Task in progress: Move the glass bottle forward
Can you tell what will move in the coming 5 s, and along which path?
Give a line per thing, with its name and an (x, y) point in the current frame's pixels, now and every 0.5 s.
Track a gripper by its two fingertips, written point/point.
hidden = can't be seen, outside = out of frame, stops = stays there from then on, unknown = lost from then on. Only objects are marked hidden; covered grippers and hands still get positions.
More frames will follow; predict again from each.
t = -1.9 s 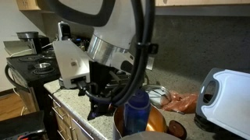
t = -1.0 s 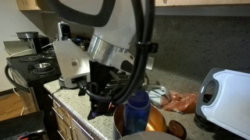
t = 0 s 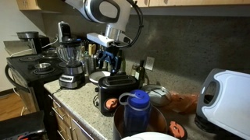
dark green glass bottle: (140, 77) (140, 77) (140, 77) (140, 77) (140, 77) (141, 77) (141, 77) (140, 76) (135, 75) (131, 73) (127, 67)
gripper: (111, 76)/(100, 69) (135, 75)/(125, 70) (143, 71)/(134, 67) (147, 66)/(137, 62) (147, 66)/(139, 63) (145, 66)/(142, 64) (145, 66)/(142, 64) (145, 66)/(142, 64) (139, 66)/(136, 64) (136, 62)/(133, 61) (132, 56)/(129, 55)

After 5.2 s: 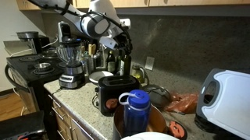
dark green glass bottle: (125, 65) (119, 62) (110, 62) (100, 66) (93, 71) (86, 74) (81, 75) (86, 75) (88, 79) (87, 79) (84, 80)
gripper: (131, 53)/(128, 52) (125, 48)/(122, 46) (116, 47)/(113, 46) (109, 50)/(106, 49) (102, 56)/(99, 55) (96, 61)/(93, 59) (89, 61)/(86, 59) (92, 61)/(89, 60) (94, 64)/(91, 62) (93, 65)/(90, 63) (95, 60)/(87, 57)

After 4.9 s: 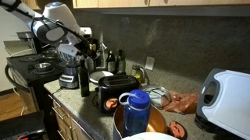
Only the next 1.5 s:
gripper: (95, 61)/(87, 58) (96, 61)/(87, 57) (109, 61)/(100, 56) (116, 66)/(106, 60)

